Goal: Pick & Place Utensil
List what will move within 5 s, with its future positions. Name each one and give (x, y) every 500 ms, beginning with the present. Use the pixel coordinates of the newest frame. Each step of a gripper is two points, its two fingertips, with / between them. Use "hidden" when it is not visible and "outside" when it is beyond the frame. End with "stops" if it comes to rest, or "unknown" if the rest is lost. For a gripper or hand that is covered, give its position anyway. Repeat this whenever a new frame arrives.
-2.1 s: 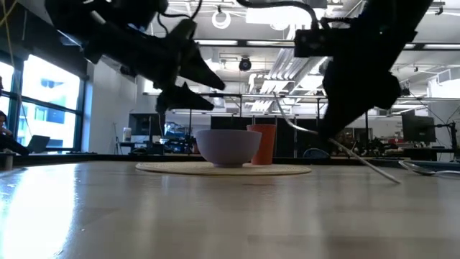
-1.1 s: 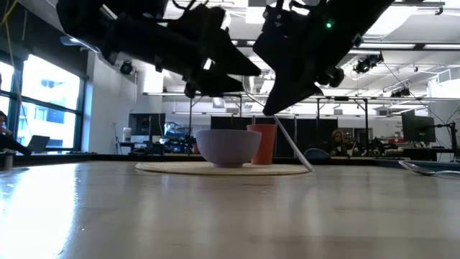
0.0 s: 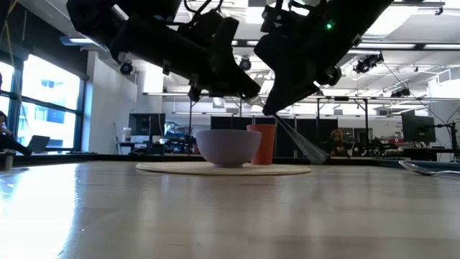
metal fork: (282, 123) (243, 93) (201, 57) (174, 28) (167, 25) (171, 25) (178, 34) (185, 50) (196, 73) (214, 107) (219, 118)
robot's left gripper: (257, 90)/(257, 90) (230, 67)/(230, 67) (212, 54)/(212, 54) (201, 37)/(201, 37) (200, 35)/(200, 35) (204, 39)/(204, 39) (210, 52)/(208, 40) (189, 75)/(192, 62) (165, 84)/(169, 75) (159, 89)/(163, 81) (159, 89)/(163, 81)
robot's right gripper: (266, 113)/(267, 112) (257, 39)/(258, 40) (230, 1)/outside (191, 27)/(183, 2) (163, 34)/(155, 6) (158, 40)/(154, 24) (154, 8)/(154, 6) outside (172, 38)/(172, 38) (191, 81)/(191, 81) (199, 97)/(199, 97)

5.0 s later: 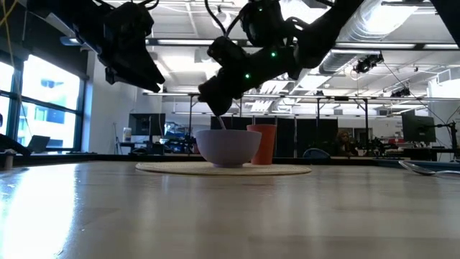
metal fork: (219, 118) (218, 121) (220, 123) (221, 126) (221, 127) (225, 129) (228, 130) (228, 133) stops
robot's right gripper: (199, 97)/(199, 97) (197, 101)/(197, 101) (199, 104)/(199, 104) (203, 113)/(204, 112) (203, 114)/(205, 111) (202, 115)/(206, 111) (221, 112)/(224, 110) (245, 95)/(247, 94) (342, 134)/(345, 133) (414, 138)/(415, 135) (452, 172)/(456, 169)

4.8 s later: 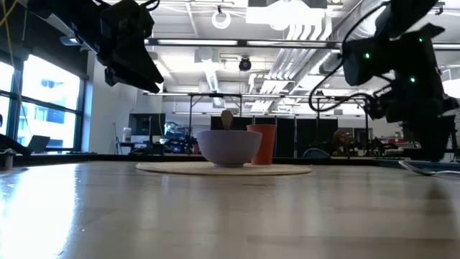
metal spoon: (437, 170) (437, 170) (383, 153) (329, 135) (266, 104) (238, 71) (234, 67) (234, 70) (217, 66) (196, 70) (200, 73)
robot's left gripper: (158, 90)/(162, 81) (159, 89)/(162, 80) (165, 88)/(169, 78) (161, 91)/(164, 80) (178, 83)/(184, 77) (200, 62)/(210, 54) (213, 48)/(224, 39) (215, 44)/(216, 44) (204, 41)/(205, 40) (178, 48)/(178, 48) (180, 59)/(180, 59)
robot's right gripper: (438, 162)/(441, 159) (452, 180)/(455, 179) (432, 173)/(432, 173) (362, 149)/(362, 148) (263, 105)/(263, 105) (236, 73)/(236, 72) (232, 69)/(232, 68) (231, 68)/(231, 68) (231, 56)/(237, 50) (290, 40)/(298, 34) (287, 92)/(294, 92)

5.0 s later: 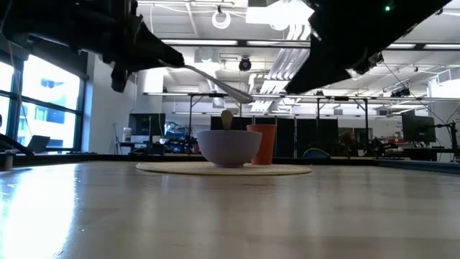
metal spoon: (200, 73) (206, 56) (211, 52) (213, 50) (212, 54) (213, 55) (240, 81) (256, 119) (251, 130) (250, 134) (250, 135)
robot's left gripper: (180, 59)/(180, 59) (182, 46)/(182, 45) (186, 45)/(186, 43) (186, 44)/(186, 42) (186, 46)/(186, 43) (181, 58)/(186, 44) (149, 52)/(157, 44) (143, 53)/(151, 45) (143, 57)/(150, 47) (143, 58)/(150, 48) (150, 43)/(152, 26)
robot's right gripper: (287, 92)/(294, 92) (276, 63)/(276, 80) (252, 51)/(253, 70) (252, 56)/(253, 64) (252, 60)/(252, 61) (250, 59)/(250, 60) (268, 68)/(268, 68) (277, 107)/(277, 107) (264, 114)/(264, 115) (268, 120)/(270, 122) (265, 109)/(271, 116)

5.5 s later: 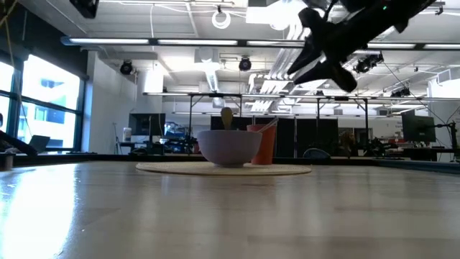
red wrapped straw: hidden hidden hidden hidden hidden (61, 55) (120, 42) (143, 36) (145, 39) (186, 47) (256, 45)
robot's left gripper: outside (12, 22)/outside outside outside outside (77, 17)/(77, 17) outside outside outside outside outside
robot's right gripper: (286, 75)/(291, 83) (311, 41)/(315, 52) (315, 35)/(318, 46) (315, 35)/(318, 46) (314, 31)/(317, 42) (294, 17)/(295, 26) outside outside outside outside outside

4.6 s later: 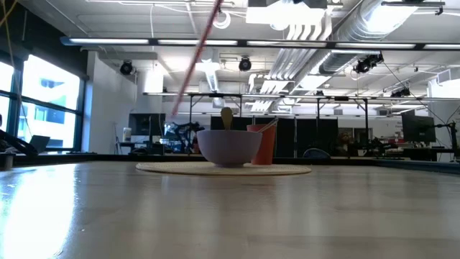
red wrapped straw: (199, 49) (270, 45) (270, 92) (270, 112) stops
robot's left gripper: outside outside outside outside outside outside outside outside outside (140, 12)/outside (116, 27)/(106, 17)
robot's right gripper: outside (278, 5)/(278, 5) (275, 57)/(275, 57) (266, 84)/(271, 84) (282, 39)/(292, 43) (315, 12)/(318, 21) (333, 9)/(327, 24) (366, 3)/(351, 21) outside/(369, 7) outside/(344, 7) outside

